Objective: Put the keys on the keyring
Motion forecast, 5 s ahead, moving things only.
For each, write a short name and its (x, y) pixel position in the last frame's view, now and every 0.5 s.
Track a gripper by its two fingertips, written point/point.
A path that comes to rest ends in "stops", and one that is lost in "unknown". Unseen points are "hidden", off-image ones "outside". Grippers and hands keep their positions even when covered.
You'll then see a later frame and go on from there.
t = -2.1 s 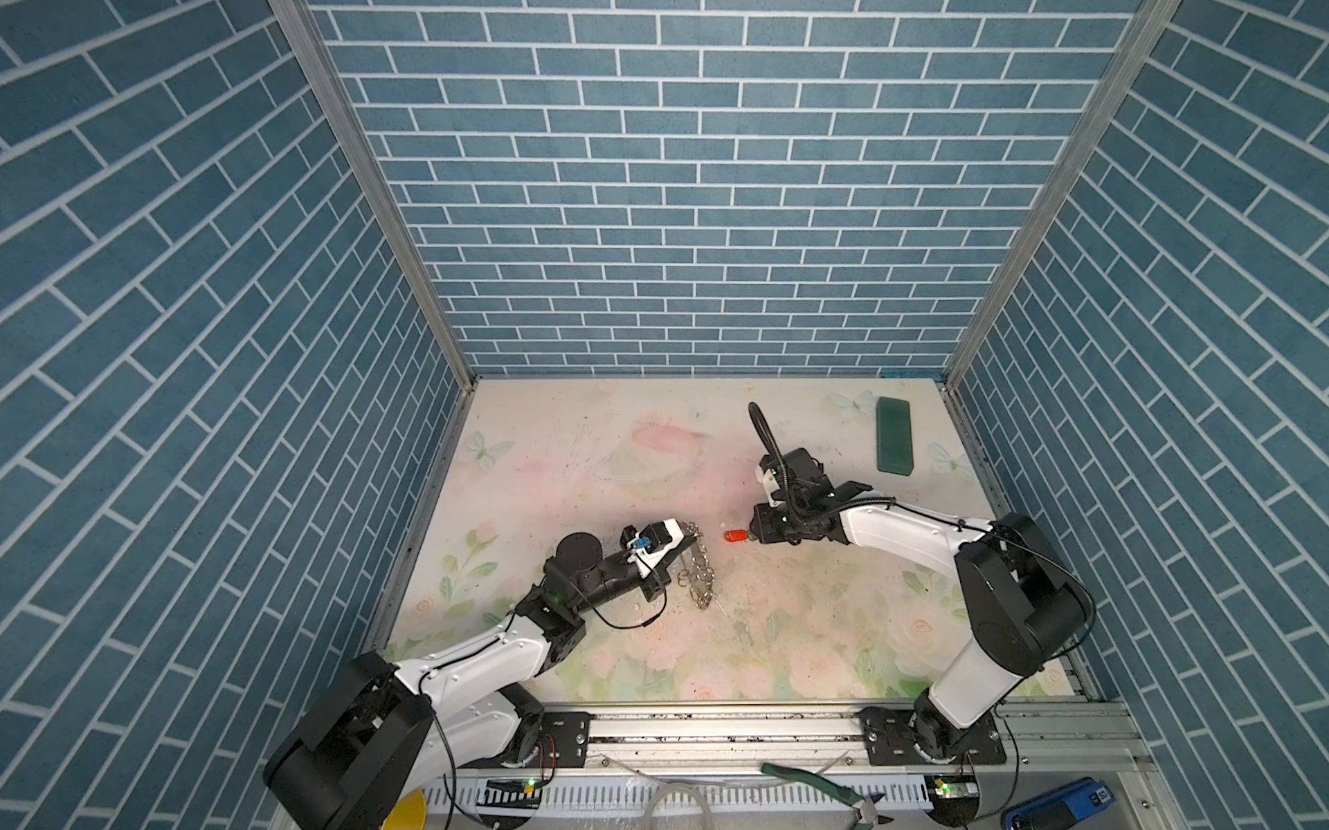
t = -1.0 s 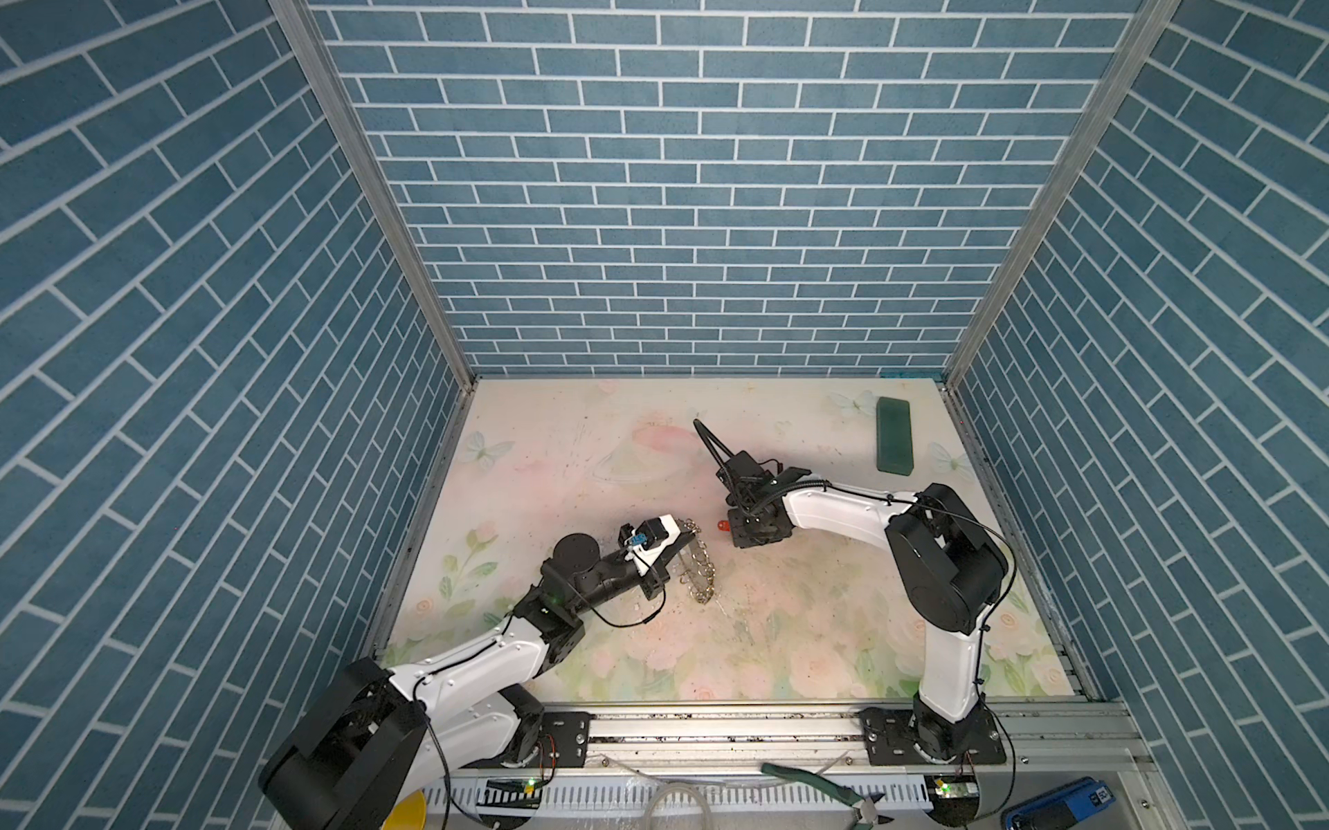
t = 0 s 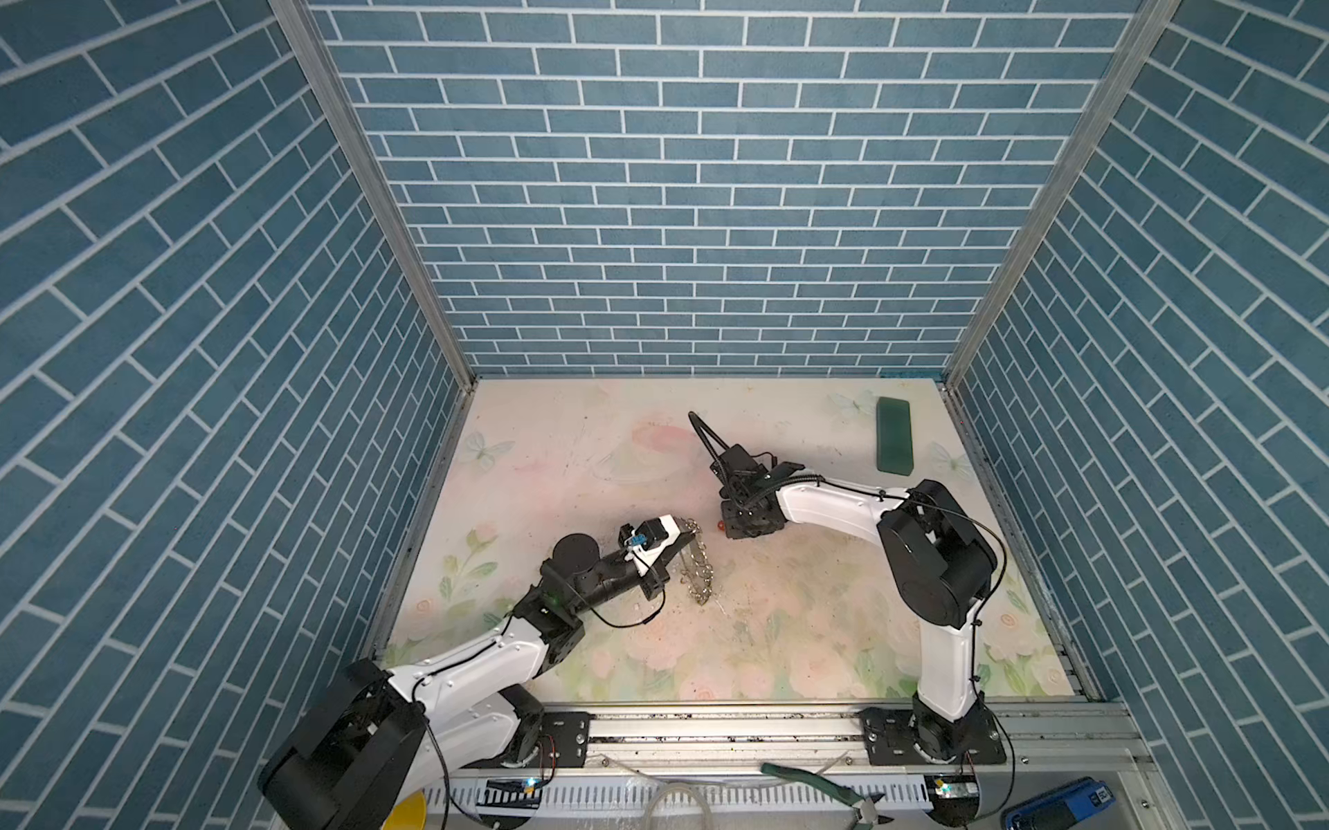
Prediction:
red-headed key: (725, 527) hidden hidden hidden hidden hidden hidden hidden hidden (735, 586) (735, 592)
metal keyring with many small rings: (696, 564) (696, 564) (696, 564) (696, 564) (696, 564) (698, 565) (701, 566) (706, 580) (712, 596) (716, 610) (714, 612)
robot's left gripper: (694, 535)/(694, 536) (694, 535)/(694, 536) (694, 535)/(694, 536) (694, 536)/(694, 536) (694, 536)/(694, 536) (693, 535)/(693, 536) (705, 541)/(705, 542) (717, 567)/(717, 567) (721, 579)/(721, 579) stops
robot's right gripper: (735, 526)/(750, 524) (738, 525)/(745, 524) (739, 520)/(742, 520) (741, 523)/(745, 522) (740, 525)/(744, 525) (746, 519)/(746, 519) (760, 515)/(760, 515) (743, 543)/(744, 542) (742, 565)/(742, 564) (737, 578)/(737, 577) (732, 580)/(732, 580)

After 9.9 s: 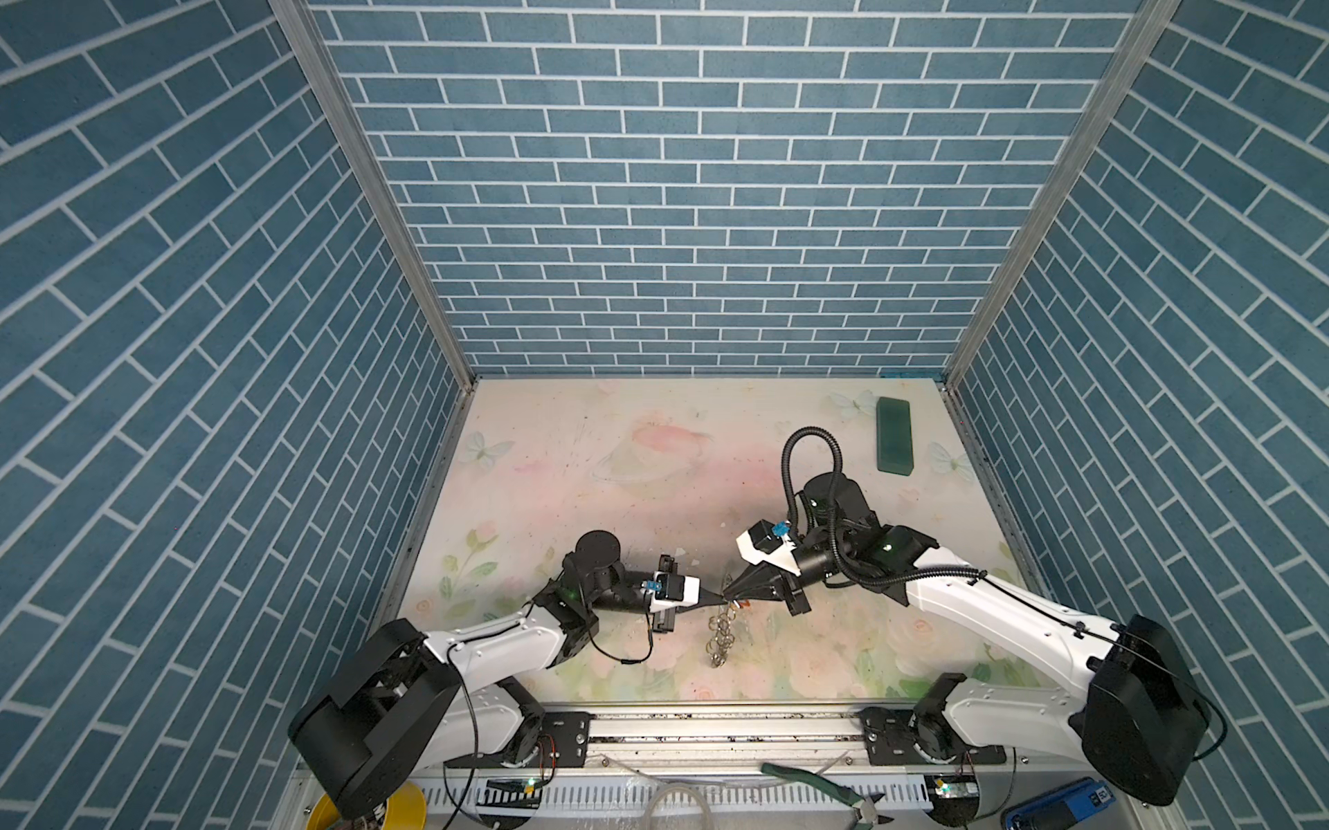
red-headed key: (743, 604) (744, 604) (745, 604) (745, 600) (745, 588) (737, 573) (730, 568) stops
metal keyring with many small rings: (721, 629) (722, 630) (724, 630) (725, 627) (726, 615) (724, 601) (724, 597) (726, 607) (728, 600) stops
robot's left gripper: (727, 602)/(727, 603) (728, 605)/(728, 606) (729, 605)/(729, 605) (730, 604)/(730, 604) (730, 589)/(730, 590) (726, 573)/(726, 574) (724, 570)/(724, 571) (727, 581)/(727, 581) (726, 574)/(726, 575) stops
robot's right gripper: (725, 595)/(725, 594) (724, 596)/(724, 596) (723, 595)/(723, 593) (725, 592)/(723, 586) (728, 564)/(728, 556) (744, 559)/(754, 516) (740, 580)/(752, 524) (737, 573)/(749, 525) (740, 575)/(749, 531) (746, 563)/(750, 541) (733, 569)/(735, 556)

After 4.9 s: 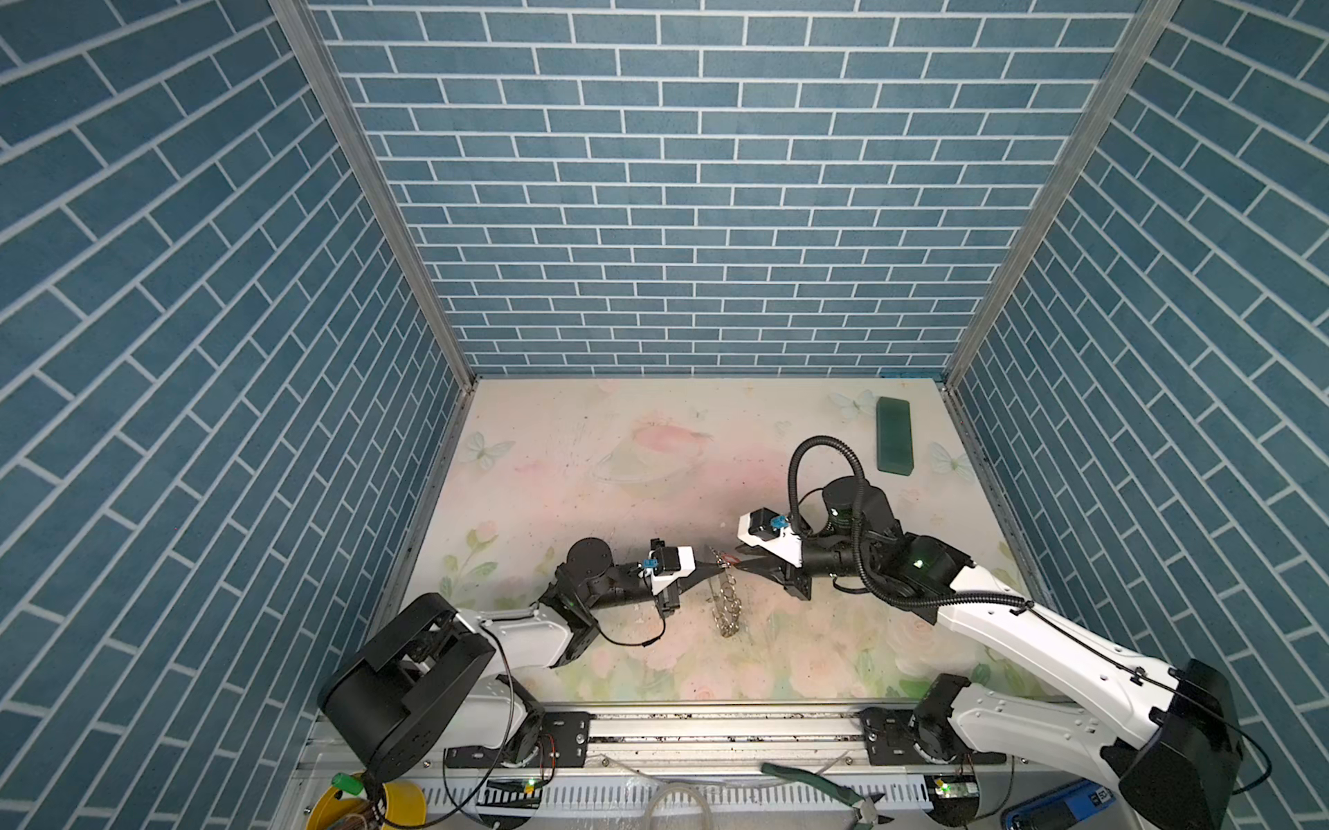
robot's left gripper: (723, 568)/(723, 568) (723, 569)/(723, 570) (724, 572)/(724, 573) (723, 573)/(723, 574) (722, 573)/(722, 574) (721, 573)/(721, 573) (721, 557)/(724, 567) (717, 525)/(725, 539) stops

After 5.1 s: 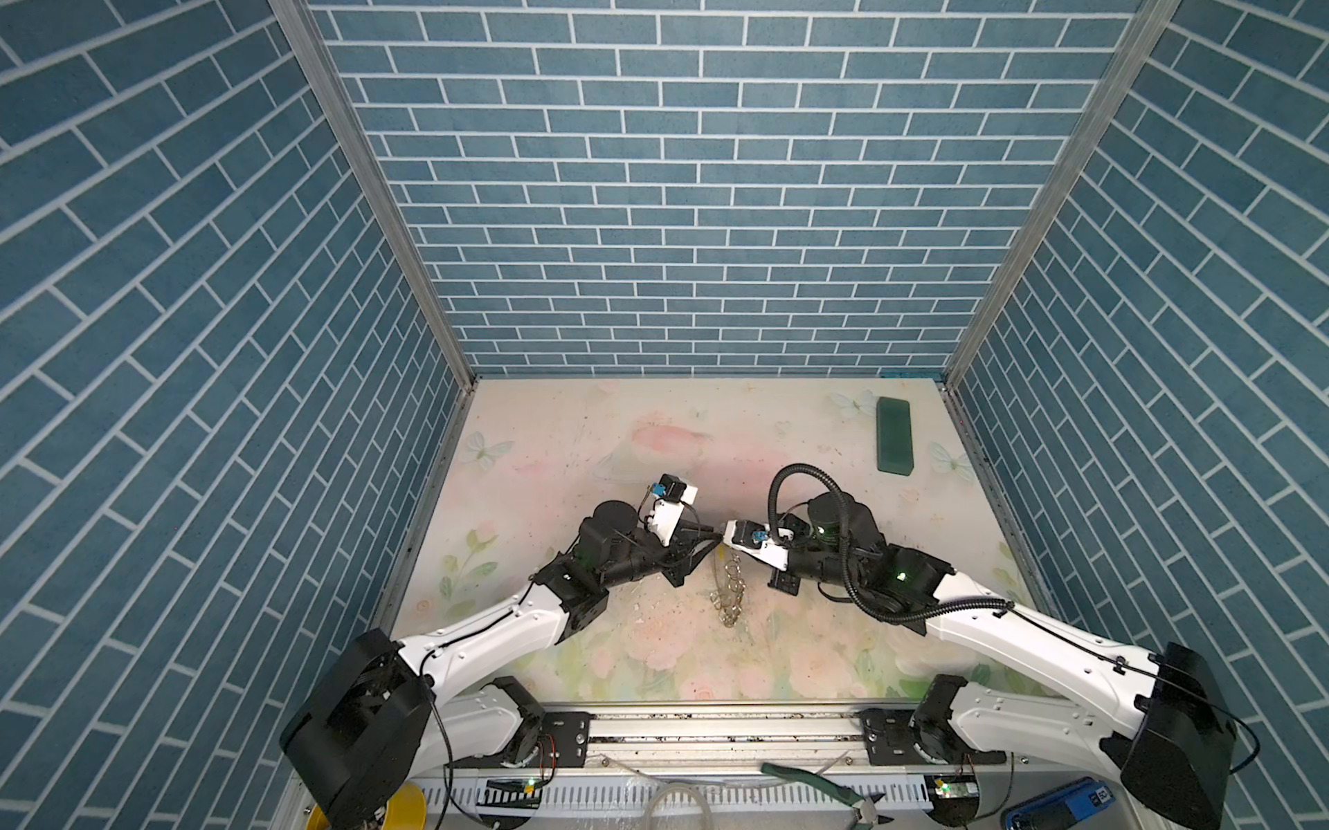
red-headed key: hidden hidden hidden hidden (727, 529) (721, 554) (722, 564) (729, 562) (726, 555) (724, 548) (725, 542)
robot's left gripper: (714, 531)/(721, 537) (714, 525)/(726, 537) (720, 531)/(731, 540) (720, 532)/(727, 537) (714, 536)/(720, 540) (712, 551)/(719, 568) (722, 541)/(725, 563) (724, 542)/(726, 566) (724, 551)/(725, 556) (725, 544)/(725, 546) (723, 543)/(723, 544)

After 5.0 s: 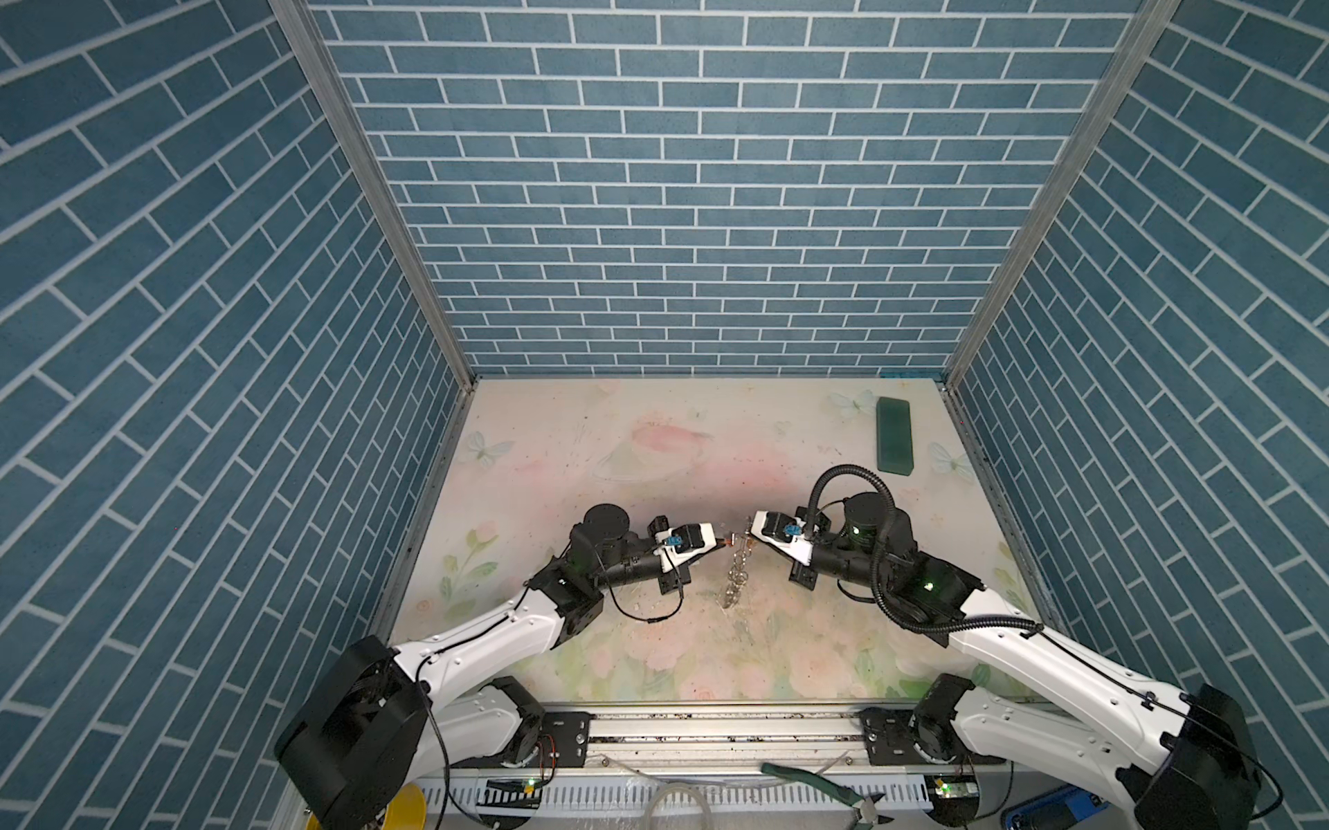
red-headed key: (725, 542) (739, 544) (737, 558) (739, 558) (736, 555) (731, 566) stops
metal keyring with many small rings: (737, 566) (748, 562) (733, 587) (729, 575) (732, 578) (724, 591) (723, 596) (725, 596) stops
robot's right gripper: (753, 531)/(753, 531) (754, 532)/(754, 531) (746, 545)/(746, 545) (742, 547)/(742, 546) (740, 549)/(740, 549) (740, 565)/(742, 548) (734, 572)/(735, 561) (733, 566)/(733, 565) (740, 551)/(740, 551) stops

